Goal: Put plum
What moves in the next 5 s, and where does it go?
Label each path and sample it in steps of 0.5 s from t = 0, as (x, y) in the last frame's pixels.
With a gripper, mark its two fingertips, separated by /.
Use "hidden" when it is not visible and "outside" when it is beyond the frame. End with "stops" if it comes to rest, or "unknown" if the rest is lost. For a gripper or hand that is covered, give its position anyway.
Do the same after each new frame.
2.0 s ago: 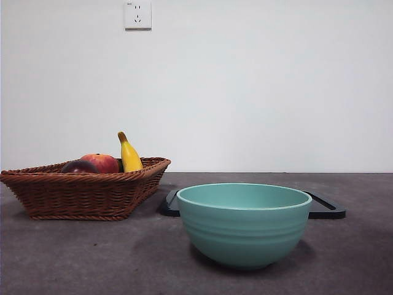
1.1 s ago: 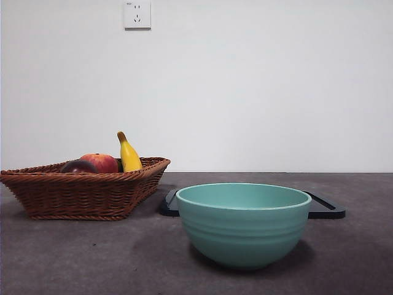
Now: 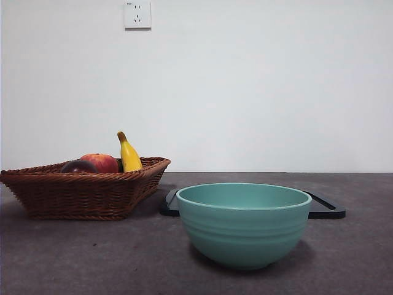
dark red plum: (80, 179) (80, 179) (80, 179) (80, 179) (80, 179) (80, 179) (80, 179) (80, 179) (80, 179) (81, 179) (87, 149)
left gripper: outside outside outside outside (10, 66)/(52, 37) (35, 104)/(75, 88) (48, 144)/(88, 136) (58, 168)/(97, 163) (62, 182)/(99, 180) (65, 183)/(97, 182) (70, 153)/(105, 150)

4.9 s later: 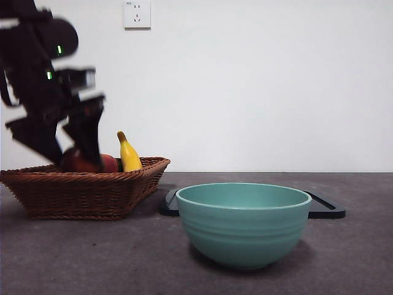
dark red plum: (81, 165) (112, 85) (174, 60) (229, 154) (244, 213) (244, 218) stops
left gripper: (64, 168)/(99, 168) (92, 94)/(129, 81) (156, 78)/(192, 51) (208, 158)/(251, 150) (230, 215)/(261, 220) (226, 212)/(266, 221) (150, 84)/(185, 66) (75, 26)/(101, 3) (51, 20)/(72, 0) stops
right gripper: outside outside outside outside outside outside outside outside (332, 60)/(368, 103) (296, 132)/(332, 160) (275, 198)/(298, 204)

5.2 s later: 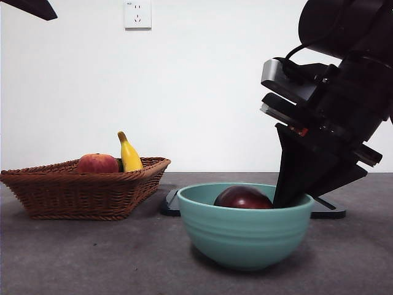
dark red plum: (244, 218) (234, 175) (231, 159) (239, 177) (240, 181) stops
teal bowl: (246, 225) (234, 184) (230, 167) (239, 182) (240, 186) stops
left gripper: (53, 19)/(74, 0) (53, 19)/(74, 0) (53, 19)/(74, 0) (53, 19)/(74, 0) (54, 19)/(75, 0) (60, 18)/(81, 0) (61, 18)/(82, 0) (70, 16)/(94, 0) (109, 21)/(143, 6) (177, 77)/(214, 50) (215, 143)/(252, 131)
right gripper: (276, 209)/(291, 208) (265, 171)/(275, 171) (259, 157)/(267, 157) (264, 175)/(271, 175) (264, 117)/(279, 122) (319, 13)/(337, 23) (371, 0)/(384, 12) (379, 0)/(391, 17) stops

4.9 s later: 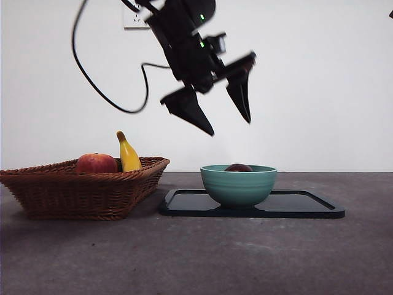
dark red plum: (239, 181) (239, 181) (238, 179) (237, 171) (217, 66) (124, 10) (91, 48) (90, 132) (90, 175) (88, 179) (88, 179)
left gripper: (212, 135)/(249, 122) (224, 173)/(261, 166) (224, 181)/(261, 175) (223, 170)/(257, 169) (203, 68)/(235, 61) (110, 12)/(143, 4) (76, 48)/(112, 45) (77, 131)/(111, 130) (78, 172)/(109, 174) (75, 174)/(110, 177) (65, 104)/(108, 101)

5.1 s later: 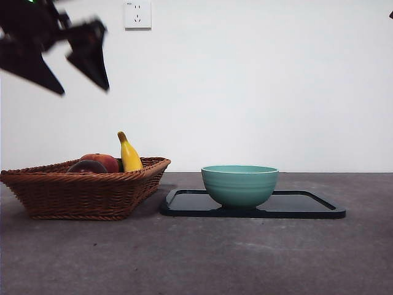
teal bowl: (240, 186) (240, 186) (240, 186) (240, 186) (240, 186) (240, 186) (241, 175) (252, 106) (271, 87) (264, 158) (254, 213)
left gripper: (63, 94)/(107, 90) (29, 34)/(69, 4) (9, 29)/(44, 0) stops
right gripper: (379, 0)/(391, 17) (378, 0)/(389, 17) (364, 3)/(382, 22) (327, 10)/(361, 37) (264, 99)/(295, 111) (260, 163)/(288, 169) (264, 167)/(279, 170) (280, 98)/(286, 99) (300, 74)/(308, 75) (293, 143)/(302, 143) (284, 195)/(294, 194)

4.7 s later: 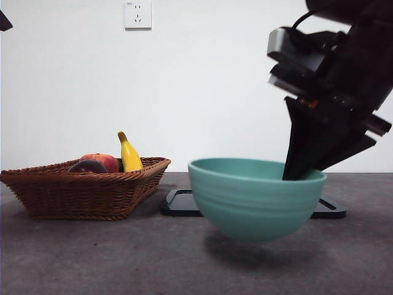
teal bowl: (257, 199) (252, 225) stops
left gripper: (9, 29)/(44, 0) (9, 29)/(44, 0) (9, 29)/(44, 0) (9, 29)/(44, 0) (9, 29)/(44, 0) (8, 29)/(43, 0) (13, 13)/(28, 0) (16, 3)/(20, 0) (16, 2)/(20, 0) outside outside
right gripper: (286, 183)/(295, 182) (283, 205)/(293, 204) (273, 199)/(303, 200) (290, 92)/(313, 109) (308, 9)/(326, 38) (325, 1)/(341, 33) (328, 9)/(337, 26) (330, 15)/(335, 21) stops

